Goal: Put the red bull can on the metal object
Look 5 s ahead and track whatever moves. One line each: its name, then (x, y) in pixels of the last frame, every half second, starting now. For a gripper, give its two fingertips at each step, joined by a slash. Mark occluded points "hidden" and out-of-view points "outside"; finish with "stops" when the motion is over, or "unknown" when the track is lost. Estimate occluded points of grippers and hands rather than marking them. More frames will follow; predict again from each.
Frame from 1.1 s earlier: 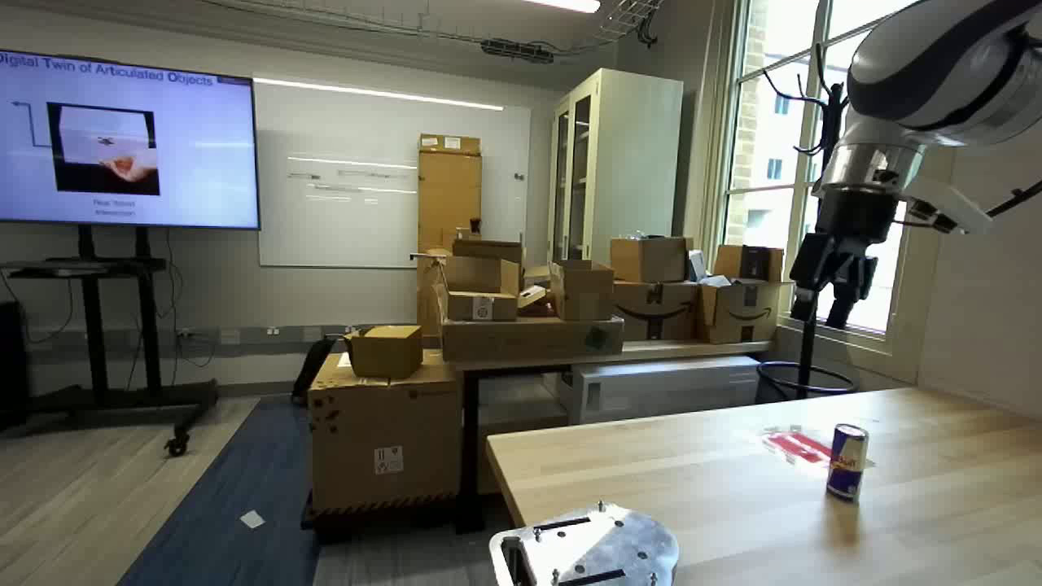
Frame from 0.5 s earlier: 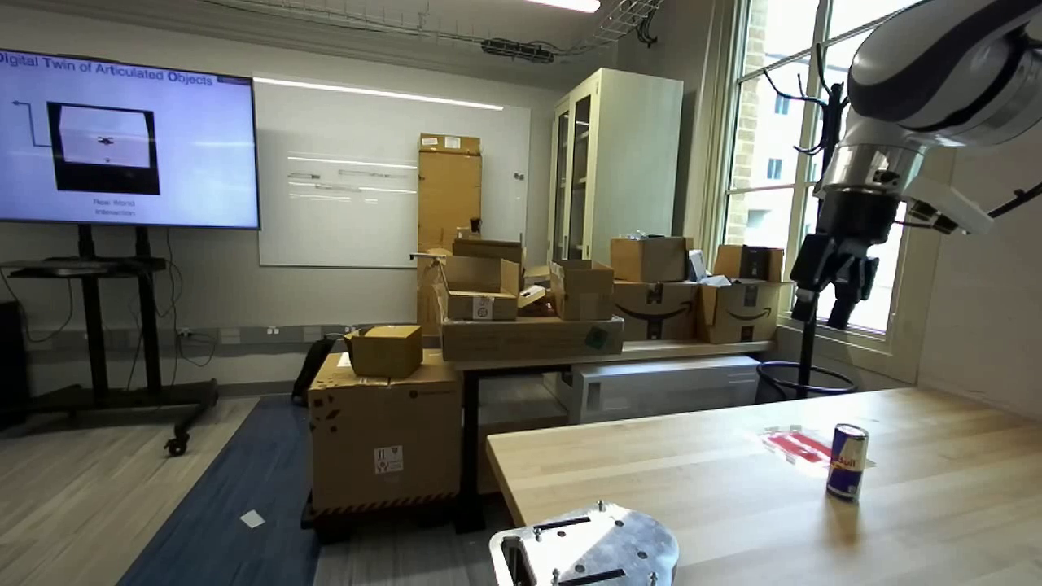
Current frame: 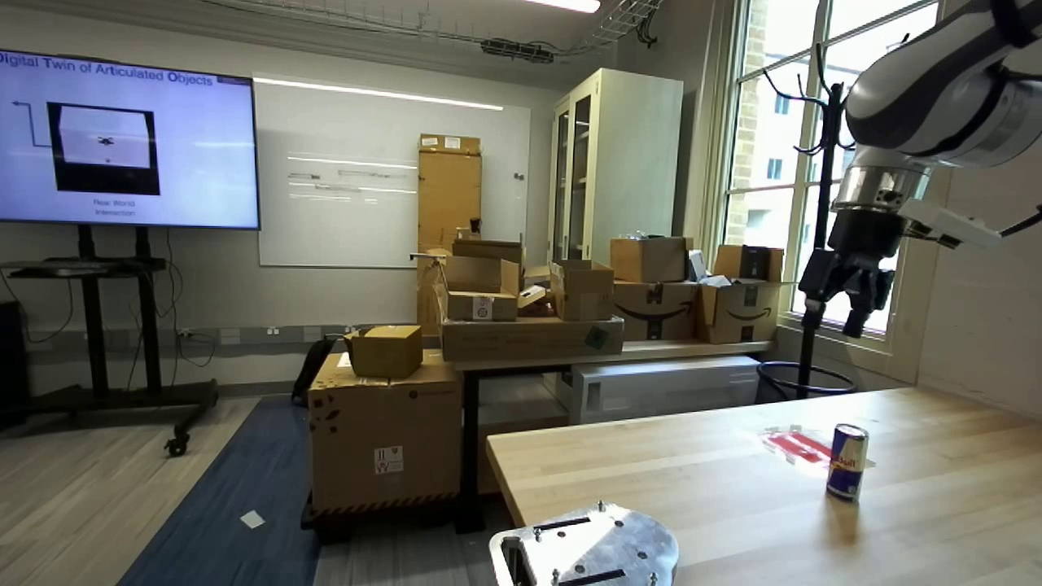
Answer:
blue and silver Red Bull can: (847, 461) (847, 461) (847, 461) (847, 461) (847, 461) (847, 461) (847, 461) (847, 461) (847, 461) (843, 459) (823, 439)
gripper: (847, 336)/(813, 330) (871, 356)/(826, 353) (884, 381)/(834, 374) (874, 398)/(825, 388) (879, 412)/(831, 404) (871, 418)/(825, 413) (875, 429)/(830, 424) (868, 444)/(823, 439) (873, 452)/(827, 447) (863, 455)/(835, 452) (845, 436)/(818, 433)

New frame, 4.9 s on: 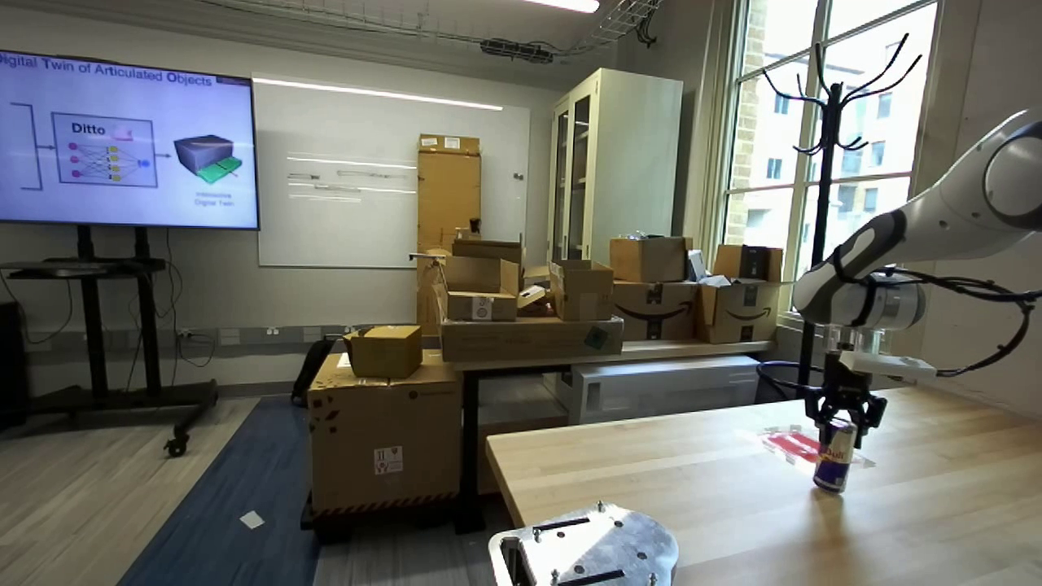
blue and silver Red Bull can: (835, 454) (788, 396) (725, 404) (661, 416) (633, 450) (623, 481) (613, 495) (602, 503) stops
gripper: (854, 449)/(827, 446) (806, 387)/(783, 386) (722, 361)/(704, 364) (662, 386)/(648, 395) (641, 429)/(630, 441) (634, 457)/(626, 470) (621, 478)/(614, 492) (613, 470)/(602, 486) (628, 415)/(615, 429) (685, 358)/(670, 365) (749, 372)/(728, 377)

